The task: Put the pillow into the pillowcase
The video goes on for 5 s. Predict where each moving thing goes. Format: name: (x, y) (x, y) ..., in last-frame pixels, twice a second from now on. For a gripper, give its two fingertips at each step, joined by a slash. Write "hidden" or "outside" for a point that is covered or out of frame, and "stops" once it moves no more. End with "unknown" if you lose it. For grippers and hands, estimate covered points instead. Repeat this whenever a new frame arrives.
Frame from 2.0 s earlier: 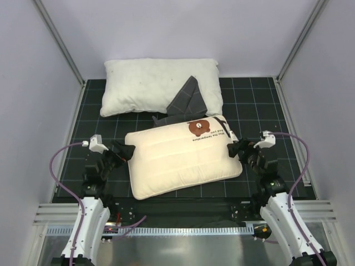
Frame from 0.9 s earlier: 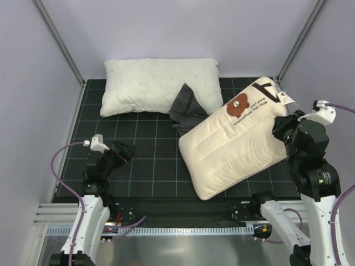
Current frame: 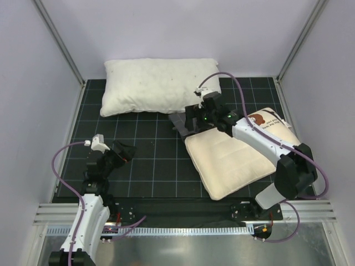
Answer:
dark grey checked pillowcase: (191, 123) (187, 126) (176, 130) (172, 132) (176, 132) (177, 128) (176, 128) (145, 125) (121, 130) (159, 131) (180, 140)
robot's left gripper: (123, 155)/(135, 148) (123, 155)/(135, 148) (123, 155)/(135, 148) (117, 149)/(129, 143) (138, 149)/(147, 146) (152, 147)/(163, 150) (165, 136)/(165, 136) (99, 110)/(99, 110) (82, 104)/(82, 104) (153, 128)/(153, 128) (182, 142)/(182, 142)
robot's right gripper: (185, 125)/(202, 121) (181, 132)/(194, 126) (150, 130)/(150, 130) (159, 99)/(159, 99) (166, 100)/(166, 99) (168, 94)/(169, 94) (168, 93)/(168, 93) (163, 83)/(163, 83) (164, 73)/(164, 73) (200, 68)/(200, 68) (237, 101)/(238, 101)

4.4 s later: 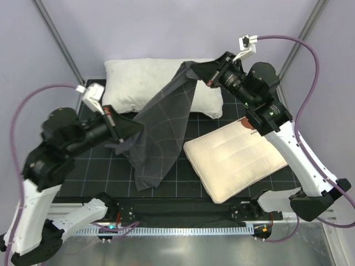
dark grey checked pillowcase: (157, 130) (178, 138) (192, 149) (204, 159) (206, 161) (206, 161) (207, 161) (209, 160) (210, 161) (212, 158) (214, 157)
robot's left gripper: (144, 124)/(144, 124) (180, 141)/(180, 141) (218, 177)/(218, 177) (200, 172)/(213, 183) (151, 154)/(168, 153) (144, 168)/(159, 164) (156, 167)/(156, 167) (159, 170)/(159, 170) (161, 184)/(161, 184) (157, 187)/(170, 190) (144, 160)/(163, 159)
robot's right gripper: (194, 65)/(194, 65) (232, 99)/(233, 99) (260, 115)/(262, 116) (254, 116)/(272, 124) (192, 141)/(207, 134) (178, 147)/(189, 136) (196, 131)/(196, 131) (223, 126)/(231, 126) (188, 134)/(201, 128) (225, 128)/(225, 128) (233, 126)/(234, 126)

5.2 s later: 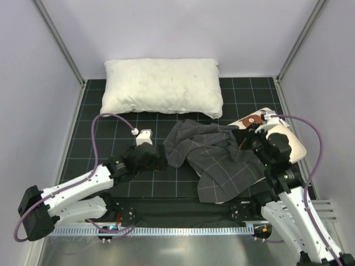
dark grey checked pillowcase: (215, 157) (217, 157) (220, 158) (221, 159) (217, 165) (216, 167) (216, 167) (215, 168) (213, 166) (198, 140) (182, 114)
robot's left gripper: (148, 161)/(167, 161) (159, 156)/(176, 155) (171, 155)/(188, 157) (179, 163)/(196, 166) (156, 150)/(174, 150) (165, 156)/(181, 157) (180, 164)/(195, 168) (160, 160)/(175, 159) (151, 157)/(167, 156) (160, 148)/(172, 152) (165, 140)/(176, 145)
robot's right gripper: (234, 130)/(234, 130) (237, 148)/(239, 147) (224, 145)/(239, 146) (207, 142)/(216, 141) (200, 156)/(200, 155) (200, 174)/(211, 165) (191, 160)/(201, 154) (195, 169)/(206, 161) (188, 150)/(189, 150) (196, 61)/(196, 61) (193, 57)/(194, 56)

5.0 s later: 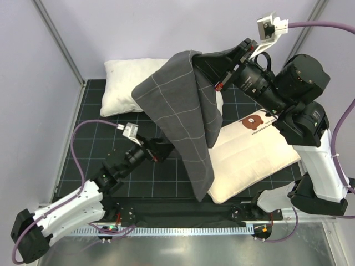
dark grey checked pillowcase: (182, 114) (179, 114) (170, 115) (170, 115) (155, 119) (122, 154) (141, 164) (136, 158) stops
robot's left gripper: (162, 139)/(174, 144) (147, 145)/(157, 152) (174, 152)/(184, 161) (189, 147)/(189, 147) (97, 117)/(97, 117) (64, 116)/(64, 116) (108, 120)/(108, 120) (105, 122)/(118, 116) (130, 121)/(149, 115) (149, 140)/(166, 136) (143, 131)/(157, 128)
robot's right gripper: (192, 57)/(193, 57) (175, 61)/(176, 61) (161, 61)/(161, 61) (163, 61)/(163, 61) (184, 74)/(185, 74) (175, 135)/(175, 135) (189, 146)/(190, 146) (190, 137)/(208, 135) (185, 146)/(199, 142) (195, 145)/(208, 142) (197, 139)/(211, 137)

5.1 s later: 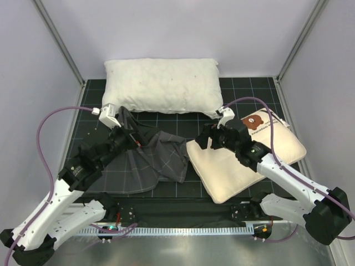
dark grey checked pillowcase: (136, 157) (136, 157) (136, 157) (136, 157) (135, 157) (137, 155) (141, 151) (142, 153) (141, 156) (139, 161) (145, 162)
robot's left gripper: (143, 131)/(158, 128) (142, 134)/(158, 130) (151, 143)/(169, 140) (161, 150)/(161, 150) (152, 147)/(152, 147) (148, 145)/(150, 145) (161, 144)/(175, 146) (166, 153)/(183, 157) (158, 154)/(158, 154) (165, 168)/(165, 168) (162, 162)/(162, 162)
robot's right gripper: (196, 139)/(210, 137) (195, 139)/(209, 136) (192, 143)/(206, 141) (186, 139)/(200, 137) (174, 143)/(187, 139) (181, 140)/(181, 140) (187, 114)/(187, 114) (196, 126)/(197, 126) (200, 128)/(201, 127) (201, 134)/(201, 134) (206, 130)/(216, 128)

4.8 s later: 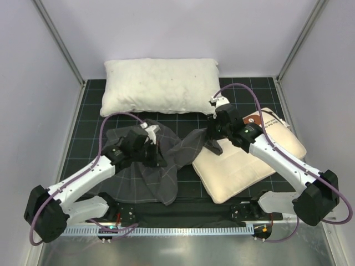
robot's left gripper: (166, 164)/(167, 164) (161, 159)/(162, 159) (159, 154)/(160, 154) (157, 153)/(158, 153) (154, 153)/(160, 152) (152, 141)/(166, 141) (172, 141)/(184, 144) (183, 141)/(187, 143) (181, 141)/(181, 141) (176, 138)/(176, 138) (171, 136)/(171, 136)
robot's right gripper: (207, 132)/(213, 131) (208, 130)/(222, 128) (199, 136)/(207, 132) (192, 144)/(197, 142) (187, 140)/(188, 140) (186, 132)/(186, 132) (185, 134)/(185, 134) (186, 132)/(186, 132) (188, 131)/(195, 130) (199, 136)/(213, 133) (201, 134)/(213, 134)

